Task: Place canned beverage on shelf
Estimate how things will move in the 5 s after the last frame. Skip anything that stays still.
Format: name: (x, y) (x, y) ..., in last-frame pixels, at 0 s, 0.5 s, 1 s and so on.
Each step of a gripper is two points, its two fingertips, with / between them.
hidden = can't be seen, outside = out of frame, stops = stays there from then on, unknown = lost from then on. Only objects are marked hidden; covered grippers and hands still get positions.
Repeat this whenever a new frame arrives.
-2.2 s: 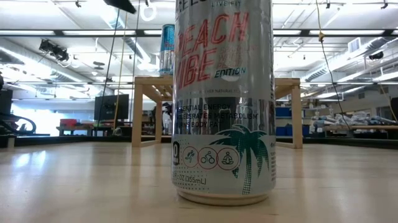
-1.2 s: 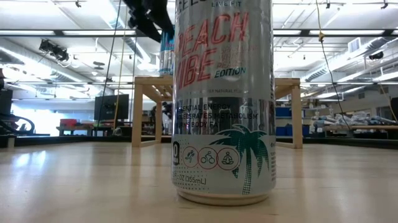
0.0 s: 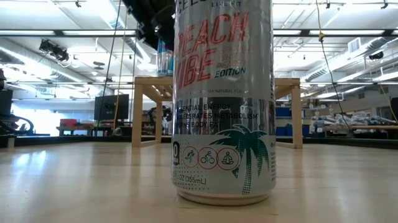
blue and silver slim can: (167, 51) (166, 51) (164, 52) (150, 54) (121, 72) (33, 131) (28, 135) stops
robot's left gripper: (168, 54)/(178, 50) (168, 55)/(175, 52) (165, 59)/(171, 55) (156, 56)/(161, 52) (159, 55)/(164, 51) (151, 54)/(155, 49) (129, 56)/(135, 50) (129, 57)/(137, 50) (122, 59)/(129, 54) (103, 59)/(108, 54) (94, 75)/(98, 69)
robot's right gripper: outside outside outside outside outside outside outside outside outside outside/(250, 9) outside/(250, 10)

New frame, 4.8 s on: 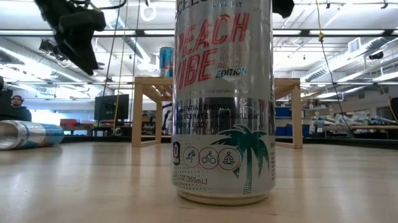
robot's left gripper: (92, 73)/(96, 68) (95, 75)/(100, 69) (97, 74)/(102, 68) (96, 75)/(102, 68) (77, 82)/(88, 78) (77, 82)/(92, 77) (73, 83)/(90, 79) (67, 88)/(89, 83) (56, 97)/(82, 95) (34, 102)/(64, 104) (35, 108)/(64, 114)
robot's right gripper: outside/(250, 9) (254, 12)/(252, 28) (257, 30)/(255, 45) stops

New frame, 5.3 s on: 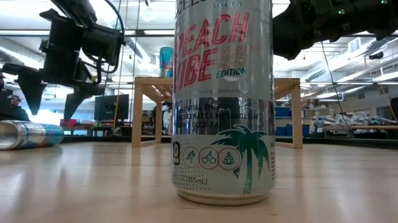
blue and silver slim can: (29, 135) (29, 135) (29, 135) (29, 135) (30, 135) (31, 135) (33, 135) (39, 131) (62, 114) (92, 90) (110, 67)
robot's left gripper: (35, 113)/(64, 120) (25, 121)/(54, 132) (23, 132)/(52, 142) (27, 132)/(48, 141) (30, 132)/(49, 140) (35, 133)/(52, 141) (35, 133)/(51, 141) (51, 132)/(64, 138) (70, 117)/(81, 118) (108, 87)/(115, 82) (118, 65)/(123, 58)

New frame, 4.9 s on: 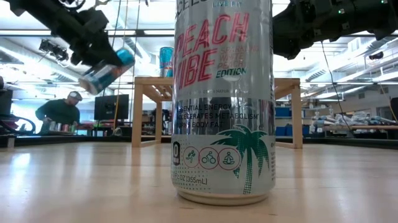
blue and silver slim can: (107, 72) (124, 45) (144, 36) (158, 43) (159, 50) (159, 52) (161, 52) stops
robot's left gripper: (115, 71)/(121, 65) (131, 39)/(135, 31) (148, 31)/(153, 25) (162, 39)/(168, 32) (158, 46)/(163, 39) (163, 51)/(167, 44) (163, 53)/(168, 45) (163, 52)/(169, 45) (163, 52)/(169, 45) (162, 54)/(169, 47) (159, 43)/(166, 36)

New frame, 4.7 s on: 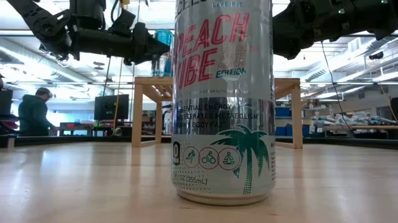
robot's left gripper: (162, 54)/(169, 48) (159, 38)/(166, 30) (154, 9)/outside outside outside outside outside outside outside outside outside
robot's right gripper: (255, 32)/(253, 46) (255, 32)/(253, 46) (255, 32)/(253, 46) (253, 29)/(252, 40) (251, 20)/(250, 32) outside outside outside outside outside outside

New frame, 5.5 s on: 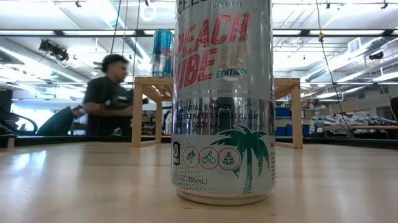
silver Celsius Peach Vibe can: (223, 96) (223, 96) (223, 96) (223, 96) (222, 94) (188, 40) (190, 33) (196, 29) (198, 27) (195, 43) (195, 48)
robot's right gripper: outside outside outside outside/(221, 36) outside/(217, 27) outside outside/(189, 17) outside/(196, 18) (198, 0)/(197, 15) (194, 27)/(193, 40) (194, 27)/(193, 41)

